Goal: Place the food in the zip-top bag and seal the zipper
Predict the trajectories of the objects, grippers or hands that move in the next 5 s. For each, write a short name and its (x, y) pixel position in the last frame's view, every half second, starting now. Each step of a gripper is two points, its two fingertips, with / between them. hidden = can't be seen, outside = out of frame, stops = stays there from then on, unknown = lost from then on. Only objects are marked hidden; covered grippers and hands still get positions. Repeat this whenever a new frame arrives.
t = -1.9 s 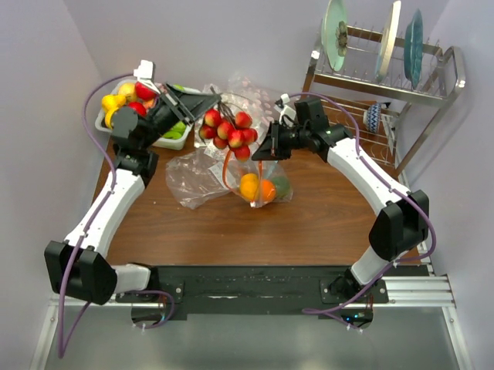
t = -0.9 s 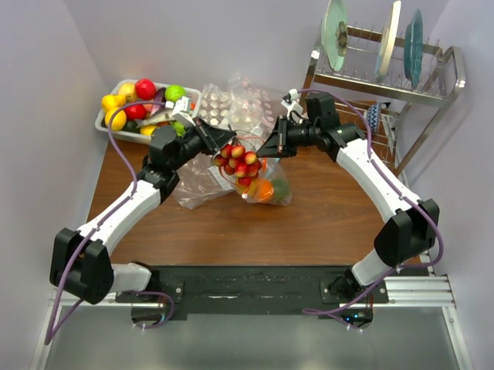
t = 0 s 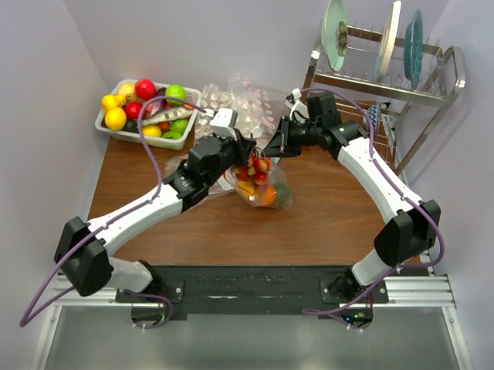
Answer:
zip-top bag with orange zipper and white slider: (259, 177) (264, 175) (275, 184) (268, 178) (272, 176) (279, 174) (272, 168) (259, 160) (270, 163) (264, 167) (264, 168)
bunch of red lychees: (252, 168) (255, 169) (262, 179) (262, 184) (265, 184) (266, 179) (264, 171) (261, 161) (264, 165) (263, 168) (263, 170)
orange: (266, 194) (268, 190) (284, 201) (277, 192) (280, 186) (290, 181) hidden hidden (279, 174) (265, 186) (267, 186)
yellow-orange fruit: (247, 189) (248, 183) (264, 202) (264, 201) (266, 197) (269, 187) (264, 181) (256, 176) (260, 180) (249, 182) (250, 184)
green mango: (280, 195) (285, 190) (304, 198) (290, 188) (292, 178) (307, 173) hidden hidden (297, 166) (286, 183) (287, 182)
robot's left gripper: (254, 141)/(254, 141) (258, 141)/(258, 141) (260, 155)/(260, 155) (258, 160)/(258, 160) (266, 162)/(266, 162) (269, 153)/(269, 153) (262, 143)/(262, 143) (252, 134)/(252, 134) (257, 141)/(261, 141) (252, 139)/(270, 142) (231, 135)/(245, 137)
robot's right gripper: (262, 154)/(262, 154) (262, 155)/(262, 155) (264, 154)/(264, 154) (266, 154)/(266, 154) (266, 154)/(266, 154) (271, 152)/(271, 152) (269, 148)/(269, 148) (263, 147)/(263, 147) (259, 142)/(259, 142) (263, 137)/(263, 137) (264, 144)/(264, 144)

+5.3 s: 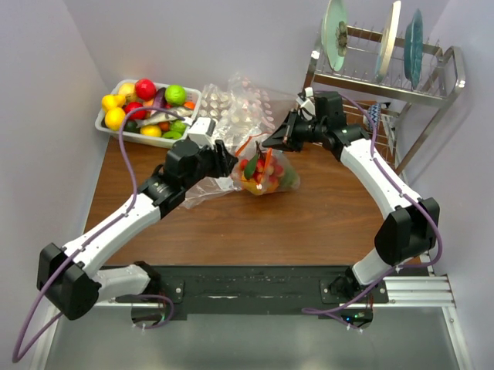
zip-top bag with orange zipper and white slider: (265, 166) (263, 168) (262, 168) (256, 161) (260, 150) (270, 165) (266, 176) (264, 174) stops
bunch of red lychees: (262, 169) (261, 171) (261, 171) (257, 167) (268, 158) (280, 171) (276, 184) stops
orange: (269, 184) (265, 189) (264, 188) (251, 175) (248, 161) (260, 178) (253, 188) stops
yellow-orange fruit: (252, 184) (250, 186) (250, 186) (248, 171) (257, 142) (265, 156) (261, 168) stops
green mango: (288, 179) (284, 185) (284, 184) (263, 179) (252, 176) (274, 196) (267, 207) stops
zip-top bag with orange zipper and white label: (201, 177) (201, 177) (201, 177) (195, 178) (181, 180) stops
robot's left gripper: (225, 157)/(236, 158) (229, 168)/(238, 170) (227, 173)/(234, 174) (234, 158)/(234, 158) (251, 130)/(251, 130) (250, 158)/(250, 158) (242, 160)/(242, 160) (199, 141)/(225, 141) (112, 117)/(137, 104) (98, 128)/(119, 114) (100, 121)/(120, 109)
robot's right gripper: (264, 144)/(264, 144) (264, 145)/(264, 145) (264, 146)/(264, 146) (275, 148)/(275, 148) (291, 141)/(291, 141) (297, 157)/(297, 157) (289, 163)/(289, 163) (283, 156)/(283, 156) (280, 155)/(280, 155) (279, 152)/(279, 152) (279, 151)/(279, 151)

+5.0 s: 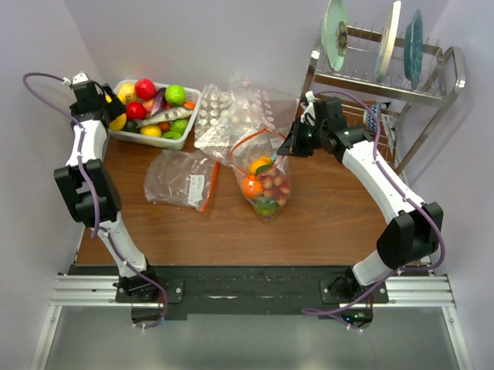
yellow lemon: (115, 119) (116, 119) (116, 119) (114, 101) (172, 104) (230, 113) (251, 141) (244, 170) stops
robot's left gripper: (99, 121)/(120, 108) (107, 124)/(122, 115) (107, 124)/(121, 114) (106, 106)/(121, 96) (142, 92)/(155, 83) (218, 115)/(230, 114) (240, 142)/(253, 143) (233, 145)/(256, 148) (175, 107)/(202, 106) (134, 108)/(159, 103) (125, 113)/(147, 104)

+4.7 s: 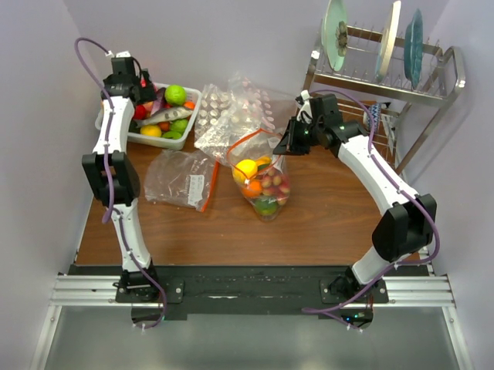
red apple: (136, 111) (136, 111) (137, 111) (137, 110) (143, 86) (211, 106) (251, 137) (263, 154) (266, 158) stops
robot's left gripper: (125, 104)/(149, 98) (126, 115)/(146, 105) (127, 117)/(144, 106) (129, 116)/(144, 106) (133, 92)/(149, 81) (207, 109)/(221, 104) (243, 144)/(260, 145) (241, 147)/(265, 150) (232, 122)/(258, 126) (219, 157)/(240, 160) (232, 154)/(232, 154)

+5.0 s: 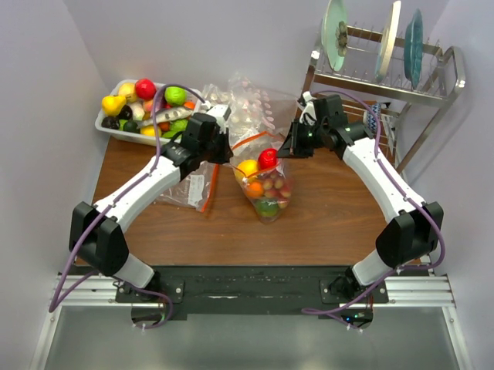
zip-top bag with orange zipper and white slider: (262, 176) (240, 176) (242, 176) (250, 176) stops
bunch of red lychees: (275, 187) (247, 180) (244, 179) (253, 181) stops
orange: (255, 188) (229, 189) (232, 193) (244, 197) (239, 198) stops
green mango: (267, 207) (237, 208) (245, 206) (264, 206) (259, 207) stops
yellow lemon: (247, 172) (241, 188) (251, 194) (260, 194) (256, 196) stops
red apple: (268, 160) (243, 155) (236, 159) (239, 163) stops
clear bag with blue zipper: (249, 136) (252, 133) (256, 129) (260, 128) stops
robot's left gripper: (232, 154)/(232, 154) (241, 152)/(241, 152) (243, 168)/(243, 168) stops
robot's right gripper: (278, 155)/(278, 155) (257, 152)/(257, 152) (248, 154)/(248, 154) (246, 161)/(254, 160) (268, 184)/(279, 178) (271, 205)/(280, 196) (261, 213)/(267, 203) (256, 212)/(257, 210) (259, 206)/(259, 206) (252, 217)/(259, 204) (256, 204)/(256, 204)

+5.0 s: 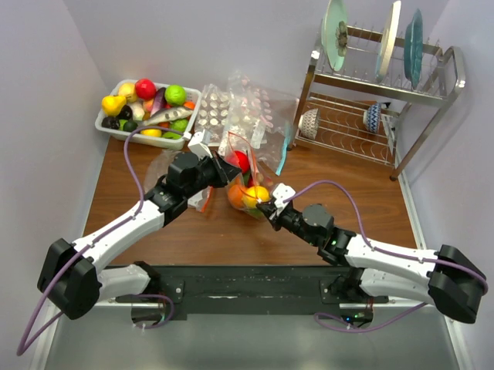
zip-top bag with orange zipper and white slider: (249, 176) (250, 185) (251, 196) (252, 204) (252, 206) (252, 206) (252, 207) (254, 210) (254, 212) (251, 214) (250, 217)
bunch of red lychees: (253, 182) (255, 189) (257, 198) (259, 203) hidden hidden hidden hidden (252, 214) (248, 214) (246, 215)
orange: (239, 197) (243, 206) (245, 217) (246, 223) (246, 224) (246, 224) (248, 225) (255, 229) (259, 234) (253, 234) (249, 235)
yellow-orange fruit: hidden hidden (234, 202) hidden hidden hidden hidden (240, 221) (242, 225) (237, 224) (233, 224)
green mango: (257, 207) (262, 215) (265, 225) (267, 232) (267, 234) (267, 234) (269, 233) (277, 235) (281, 237) (275, 240) (272, 243)
yellow lemon: (255, 197) (259, 205) (261, 214) (261, 220) (261, 220) (261, 220) (263, 221) (269, 222) (269, 221) (264, 222) (262, 224)
red apple: (239, 162) (238, 173) (238, 185) (237, 194) (236, 196) (236, 197) (236, 197) (237, 201) (237, 203) (231, 202) (228, 203)
robot's left gripper: (241, 169)/(241, 169) (225, 164)/(246, 169) (245, 162)/(251, 193) (272, 193)/(262, 220) (273, 209)/(268, 219) (272, 213)/(268, 220) (272, 219)/(271, 220) (273, 213)/(273, 213) (267, 204)/(266, 205) (267, 205)/(266, 206) (265, 209)/(265, 210)
robot's right gripper: (256, 204)/(256, 204) (263, 209)/(263, 209) (264, 222)/(264, 222) (265, 224)/(265, 224) (265, 223)/(265, 223) (265, 223)/(265, 223) (267, 224)/(267, 224) (277, 217)/(277, 217) (270, 220)/(274, 215) (266, 215)/(269, 209) (261, 213)/(262, 211)

